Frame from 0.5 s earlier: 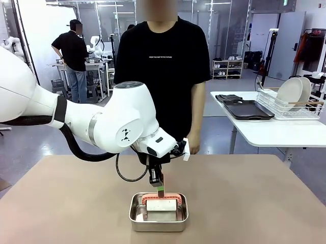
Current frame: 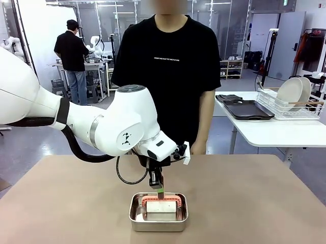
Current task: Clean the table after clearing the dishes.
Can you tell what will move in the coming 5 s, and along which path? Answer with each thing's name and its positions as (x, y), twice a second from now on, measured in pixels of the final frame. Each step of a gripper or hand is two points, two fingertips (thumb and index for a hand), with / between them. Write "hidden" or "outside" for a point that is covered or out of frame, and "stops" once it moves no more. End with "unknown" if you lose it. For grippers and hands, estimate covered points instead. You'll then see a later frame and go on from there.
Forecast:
hand on the left: outside outside outside (134, 155)/(130, 160) (136, 155)/(132, 160) (134, 155)/(130, 160) (132, 155)/(128, 160) (128, 155)/(124, 160) stops
hand on the right: (192, 156)/(195, 162) (187, 156)/(190, 161) (182, 156)/(186, 161) (183, 155)/(187, 160) (189, 155)/(192, 160) (188, 155)/(191, 160) (185, 155)/(189, 160) (182, 155)/(186, 160) stops
robot's left gripper: (161, 190)/(162, 185) (161, 190)/(161, 185) (154, 194)/(156, 176) (155, 188)/(156, 168) (156, 187)/(157, 168) (156, 188)/(157, 168) (156, 187)/(157, 167) (129, 151)/(125, 141) (46, 110)/(39, 119) outside outside

